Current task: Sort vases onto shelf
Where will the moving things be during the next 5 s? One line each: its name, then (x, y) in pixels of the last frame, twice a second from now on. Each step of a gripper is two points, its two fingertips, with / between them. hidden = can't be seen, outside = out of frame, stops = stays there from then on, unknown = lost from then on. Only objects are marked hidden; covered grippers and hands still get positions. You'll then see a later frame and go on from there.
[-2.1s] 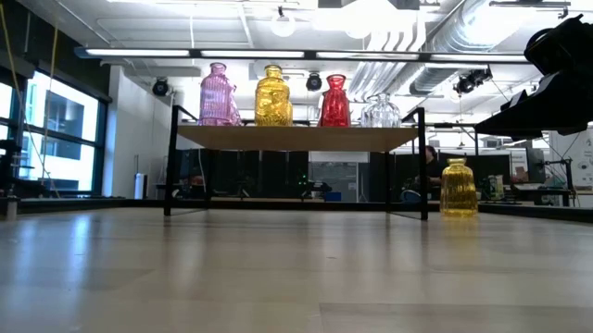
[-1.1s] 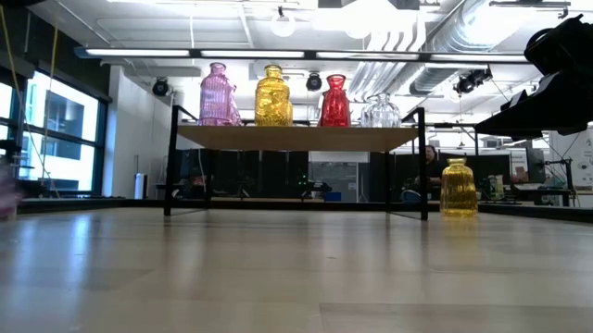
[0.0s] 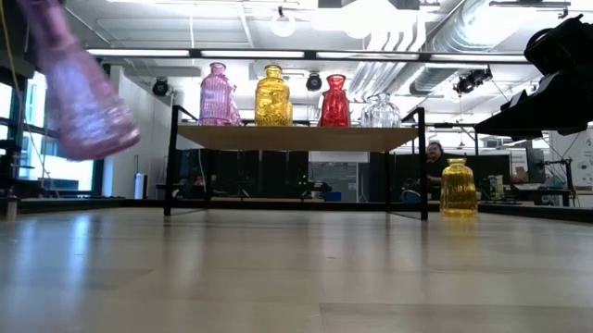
pink long-necked vase: (80, 85) (157, 63) (185, 55) (214, 53) (219, 61) (211, 67) (208, 70) (207, 72) (206, 74) (199, 83) (197, 85)
robot's left gripper: (50, 7)/(47, 5) (140, 4)/(138, 2) (172, 3)/(171, 1) (199, 2)/(199, 1) (208, 19)/(208, 18) (207, 23)/(207, 21) (201, 29)/(201, 27) (201, 32)/(201, 31) (201, 33)/(201, 32) (196, 43)/(196, 42) (193, 45)/(193, 44)

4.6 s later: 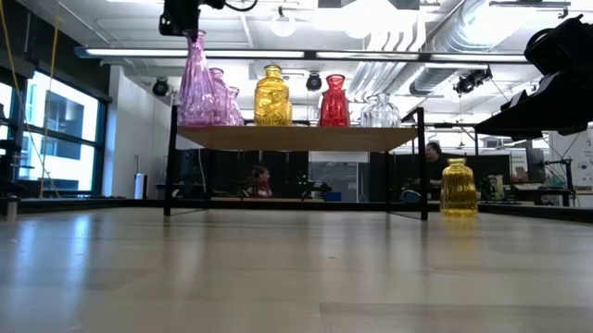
robot's left gripper: (194, 43)/(195, 42) (193, 46)/(194, 45) (198, 47)/(199, 46) (198, 47)/(199, 45) (202, 49)/(203, 47) (199, 51)/(201, 47) (205, 52)/(206, 48) (204, 55)/(205, 51) (203, 58)/(205, 55) (205, 58)/(207, 56) (207, 61)/(209, 58)

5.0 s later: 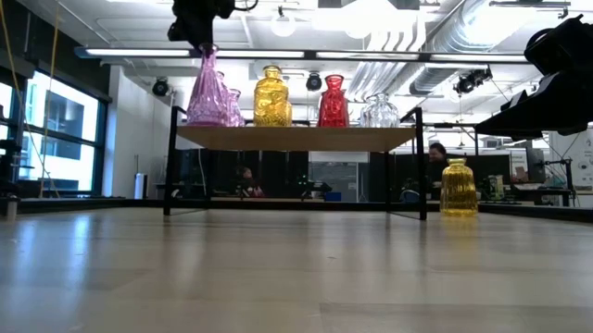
robot's left gripper: (207, 61)/(209, 58) (207, 61)/(209, 58) (207, 63)/(210, 58) (206, 65)/(212, 58) (206, 64)/(212, 56) (205, 59)/(212, 51) (206, 56)/(212, 48) (214, 39)/(220, 31) (263, 11)/(266, 4) (192, 36)/(191, 26) (136, 58)/(127, 46)

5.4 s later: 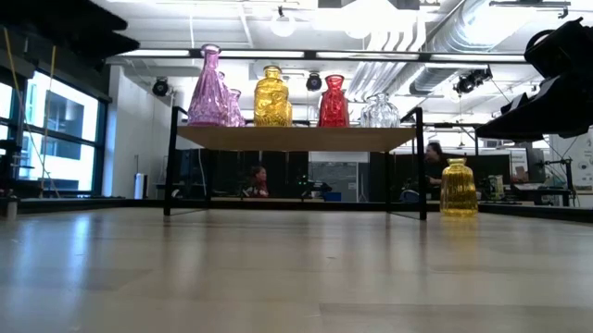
robot's left gripper: (140, 46)/(128, 29) (143, 75)/(130, 65) (145, 86)/(133, 79) stops
robot's right gripper: (484, 131)/(477, 133) (484, 131)/(477, 133) (484, 131)/(477, 133) (484, 131)/(477, 133) (477, 125)/(471, 125) (452, 101)/(454, 109) (449, 9)/(454, 14) (444, 5)/(451, 8) (451, 67)/(458, 68) (463, 108)/(469, 107) (463, 117)/(471, 116)

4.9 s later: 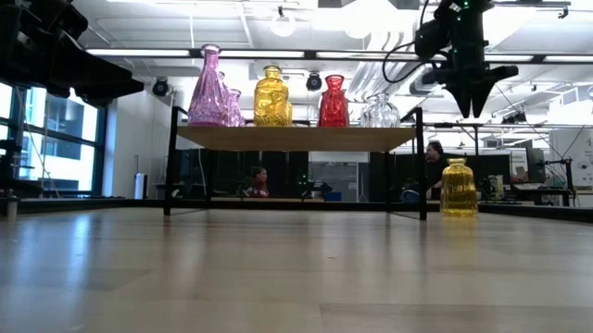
yellow ribbed vase: (459, 189) (460, 188) (462, 188) (463, 188) (467, 185) (470, 135) (437, 67) (399, 49) (360, 32) (326, 28) (314, 80)
robot's right gripper: (466, 117)/(474, 116) (458, 141)/(466, 141) (455, 157)/(463, 158) (465, 167)/(468, 167) (471, 164)/(472, 164) (474, 114)/(474, 114) (450, 47)/(450, 47) (404, 6)/(404, 6) outside (346, 1)/(346, 1) (320, 50)/(320, 51)

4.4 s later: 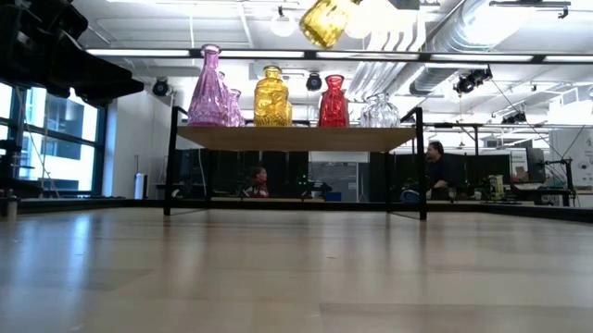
yellow ribbed vase: (329, 18) (316, 70) (304, 122) (300, 158) (300, 178) stops
robot's left gripper: (145, 86)/(134, 77) (145, 86)/(134, 77) (145, 86)/(134, 78) (145, 87)/(134, 77) (144, 88)/(134, 75) (145, 89)/(135, 76) (145, 89)/(136, 76) (146, 69)/(136, 53) (145, 60)/(134, 41) (150, 20)/outside (186, 10)/outside
robot's right gripper: outside (324, 40)/(324, 40) (313, 96)/(313, 96) (308, 131)/(308, 131) (303, 144)/(304, 145) (302, 143)/(304, 145) (291, 100)/(295, 105) (313, 32)/(316, 41) outside/(370, 10) (424, 40)/(418, 54) (448, 73)/(440, 85)

